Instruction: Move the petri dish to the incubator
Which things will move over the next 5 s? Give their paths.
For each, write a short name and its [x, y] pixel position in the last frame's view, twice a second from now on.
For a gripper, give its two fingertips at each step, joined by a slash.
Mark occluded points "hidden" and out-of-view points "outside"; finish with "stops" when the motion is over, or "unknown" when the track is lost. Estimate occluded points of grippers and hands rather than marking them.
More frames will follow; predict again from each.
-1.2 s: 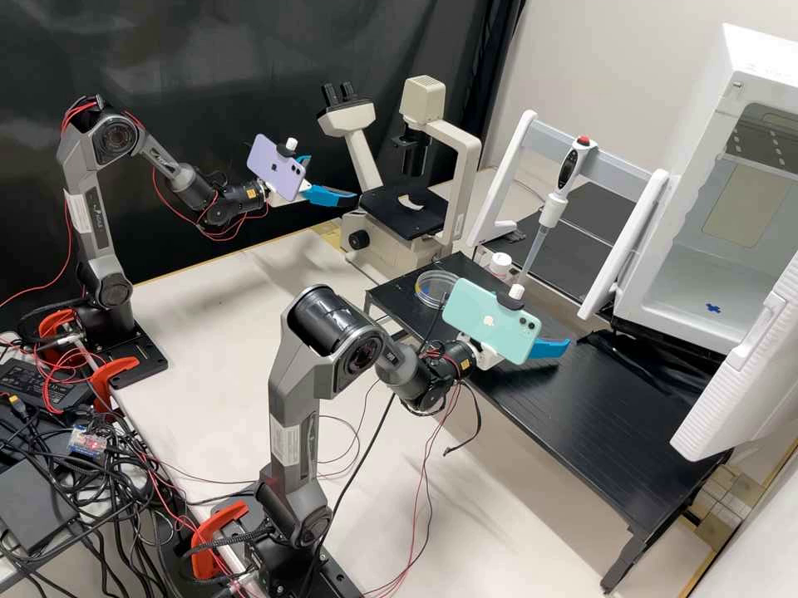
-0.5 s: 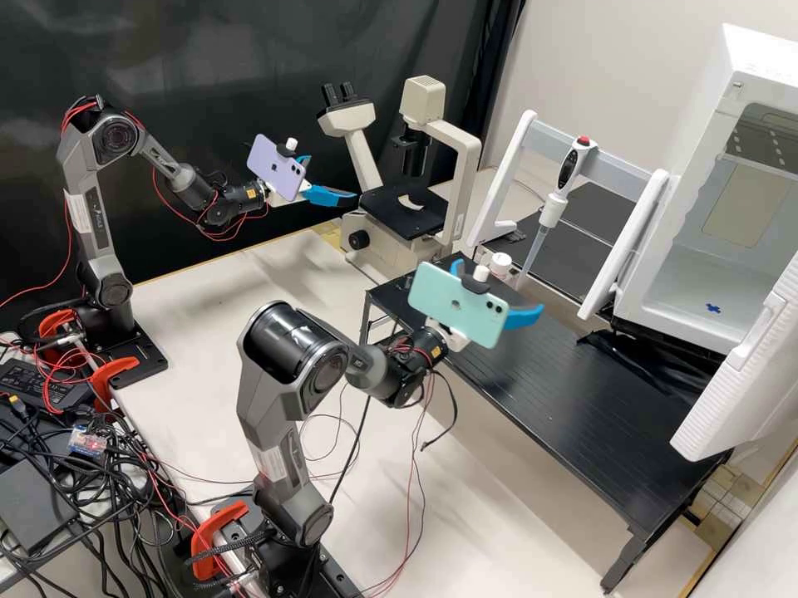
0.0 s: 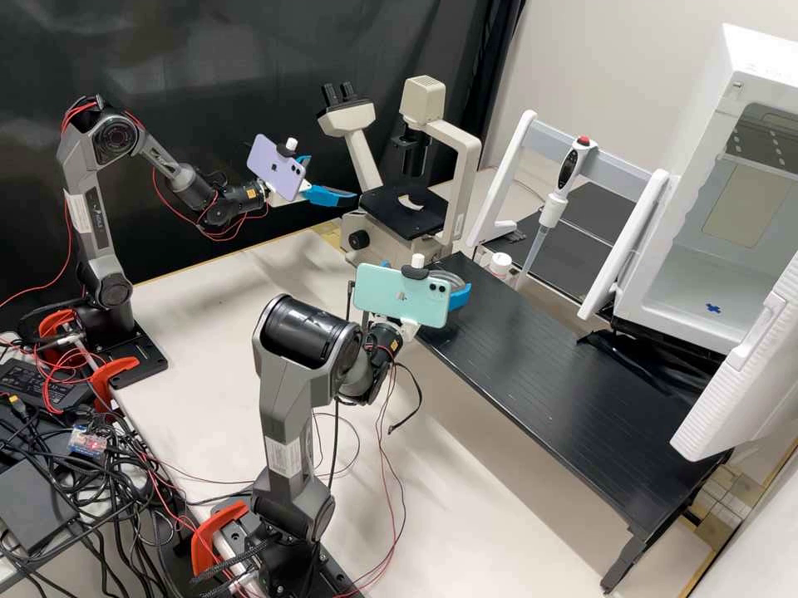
clear petri dish: [438, 289] [438, 289] [438, 289] [438, 288] [446, 292] [461, 300] [532, 312] [633, 317] [688, 314] [716, 310] [722, 310]
robot's right gripper: [467, 292]/[391, 269] [457, 302]/[412, 286] [459, 303]/[415, 287] [459, 303]/[415, 287] [459, 303]/[415, 287] [467, 306]/[423, 289] [544, 332]/[499, 303] [658, 342]/[610, 304] [728, 339]/[678, 301] [756, 329]/[707, 293] [753, 330]/[707, 297]

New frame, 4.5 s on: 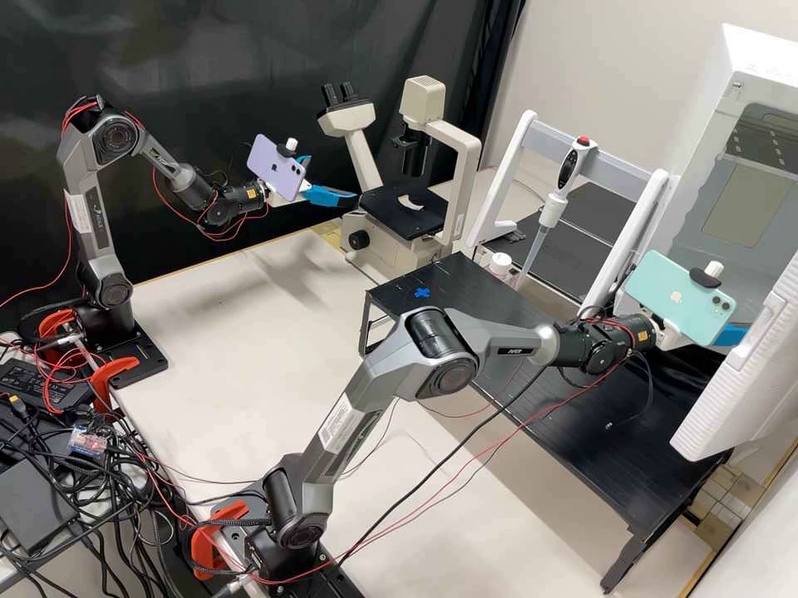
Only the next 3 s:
clear petri dish: [716, 310] [722, 310] [729, 309] stops
robot's right gripper: [756, 329]/[707, 293] [753, 330]/[707, 297] [770, 343]/[694, 289] [764, 350]/[689, 299] [762, 348]/[682, 295] [738, 312]/[653, 261] [622, 309]/[545, 255]

